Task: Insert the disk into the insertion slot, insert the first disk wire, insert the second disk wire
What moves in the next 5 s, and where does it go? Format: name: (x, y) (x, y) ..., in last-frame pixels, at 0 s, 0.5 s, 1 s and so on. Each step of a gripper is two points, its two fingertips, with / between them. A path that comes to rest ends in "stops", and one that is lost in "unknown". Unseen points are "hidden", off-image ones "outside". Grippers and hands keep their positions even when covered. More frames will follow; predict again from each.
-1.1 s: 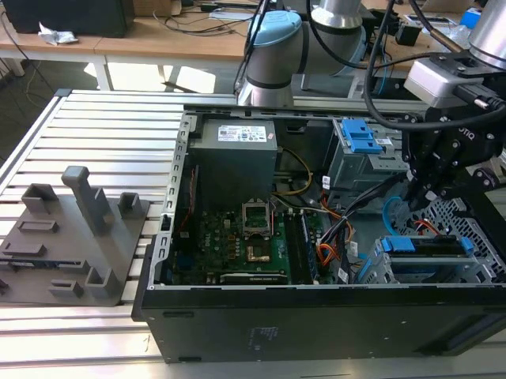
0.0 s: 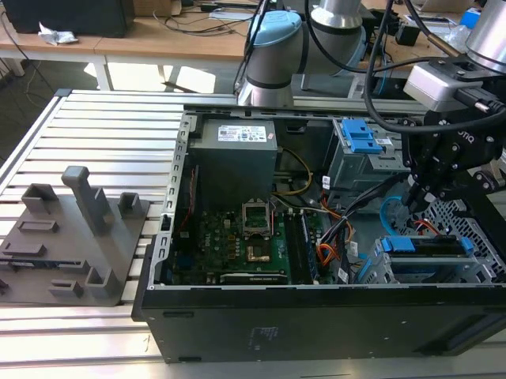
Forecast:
blue SATA cable: (388, 216) (390, 219) (391, 222) (392, 224) (393, 223) (397, 222) (400, 222) stops
gripper: (410, 202)/(414, 206) (414, 209)/(417, 213) (419, 223)/(423, 227) (415, 230)/(419, 235) (418, 232)/(421, 236) (426, 233)/(429, 237) stops

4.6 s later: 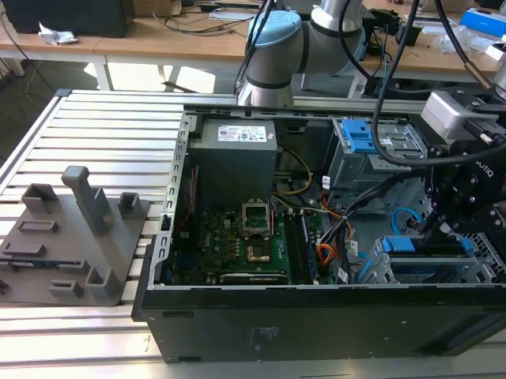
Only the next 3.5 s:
gripper: (428, 231)/(430, 235) (427, 230)/(429, 234) (428, 231)/(430, 235) (428, 232)/(430, 237) (427, 234)/(430, 238) (426, 236)/(428, 240) (431, 225)/(436, 234) (444, 214)/(445, 214)

